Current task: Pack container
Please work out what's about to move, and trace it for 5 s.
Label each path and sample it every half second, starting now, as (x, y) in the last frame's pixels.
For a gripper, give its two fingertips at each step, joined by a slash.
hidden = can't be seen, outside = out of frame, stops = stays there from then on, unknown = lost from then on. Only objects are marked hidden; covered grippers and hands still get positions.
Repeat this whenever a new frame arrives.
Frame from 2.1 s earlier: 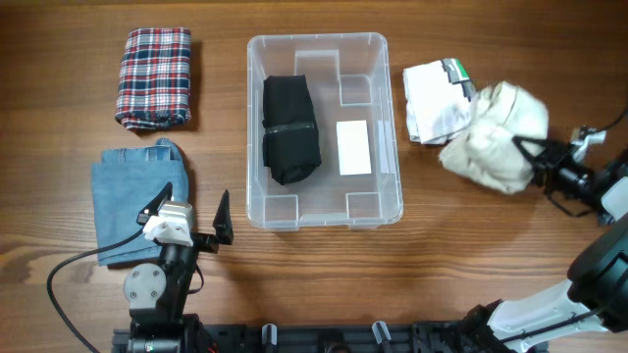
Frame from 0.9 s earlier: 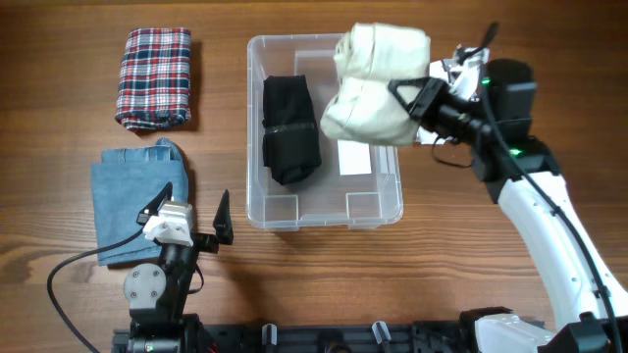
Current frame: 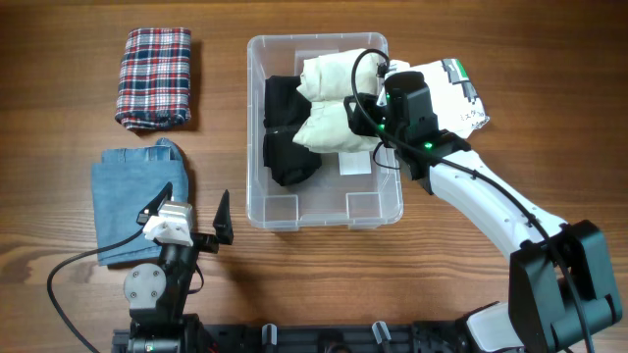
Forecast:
robot's right gripper: (345, 103)/(361, 105) (344, 64)/(374, 67) (358, 81)/(363, 81) (327, 127)/(329, 127) (325, 134)/(331, 133) (380, 59)/(419, 60) (451, 72)/(490, 81) (472, 70)/(518, 84) (458, 90)/(502, 100) (454, 92)/(496, 102) (455, 87)/(497, 95)

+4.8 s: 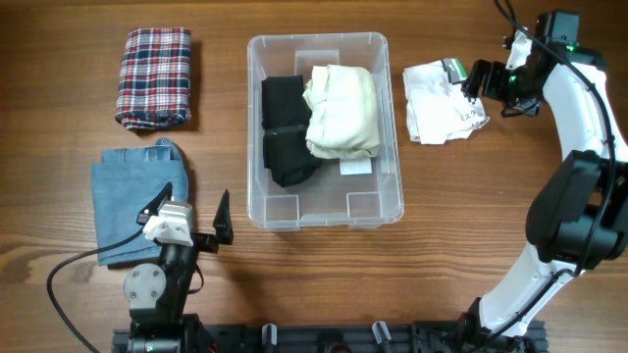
white printed t-shirt: (443, 102) (443, 102) (443, 102) (443, 102) (443, 102) (443, 102) (443, 102) (433, 103) (423, 104) (420, 104) (417, 103)
robot's right gripper: (460, 90)/(503, 102) (452, 83)/(493, 88) (450, 83)/(490, 84) (448, 82)/(488, 82) (441, 88)/(478, 85) (442, 92)/(480, 89) (436, 98)/(471, 96) (426, 98)/(456, 98) (420, 97)/(442, 103) (430, 102)/(439, 105) (430, 99)/(430, 100)

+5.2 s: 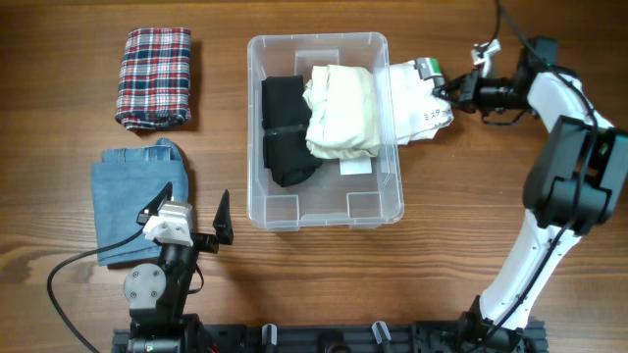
white printed t-shirt: (417, 101) (468, 59) (447, 42) (324, 76) (287, 95) (290, 107) (293, 110) (300, 111) stops
robot's right gripper: (433, 93)/(434, 94) (486, 42)/(486, 43) (462, 22)/(462, 22) (319, 64)/(319, 64) (287, 77)/(288, 78) (284, 91)/(285, 92) (306, 93)/(313, 95) (327, 79)/(352, 83) (316, 85)/(319, 84) (319, 120)/(320, 120) (311, 96)/(314, 95)

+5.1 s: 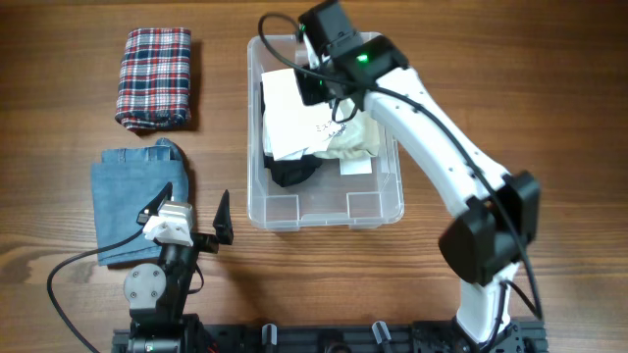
robot's right gripper: (309, 85)/(312, 84) (307, 87)/(309, 87) (313, 94)/(317, 94) (324, 84)/(332, 83) (324, 110)/(331, 109) (305, 56)/(317, 54) (279, 93)/(288, 91) (274, 89)/(284, 87) (272, 81)/(285, 79) (274, 89)/(285, 86) (286, 45)/(319, 39)

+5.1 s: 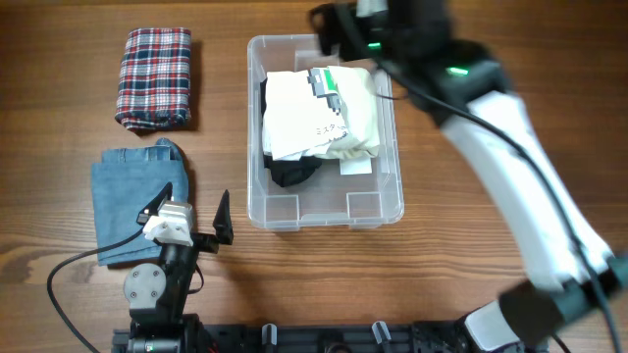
robot's left gripper: (175, 184)/(227, 192) (175, 184)/(227, 192) (175, 184)/(227, 192) (175, 184)/(227, 192) (175, 184)/(227, 192) (178, 184)/(229, 192) (172, 188)/(223, 189) (78, 118)/(153, 115) (61, 60)/(132, 63) (53, 87)/(112, 80) (87, 77)/(135, 70)
robot's right gripper: (316, 19)/(363, 14) (474, 32)/(530, 53) (549, 41)/(601, 77) (547, 60)/(599, 95) (544, 65)/(597, 98) stops

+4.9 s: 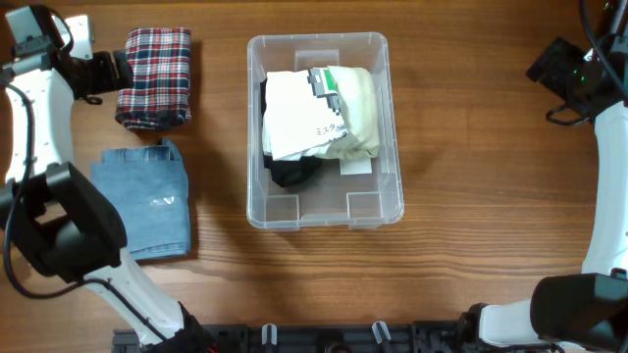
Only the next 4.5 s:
red plaid folded garment: (154, 78) (154, 78) (156, 78) (161, 77) (164, 75) (177, 79) (233, 103) (288, 126) (331, 151) (324, 169)
robot's left gripper: (83, 79)/(133, 72) (108, 91)/(150, 83) (121, 103)/(155, 91) (138, 103)/(169, 91) (153, 99)/(158, 97) (154, 88)/(157, 87) (153, 37)/(157, 37) (258, 123)/(262, 125) (309, 157)/(311, 161) (305, 171)/(307, 174)

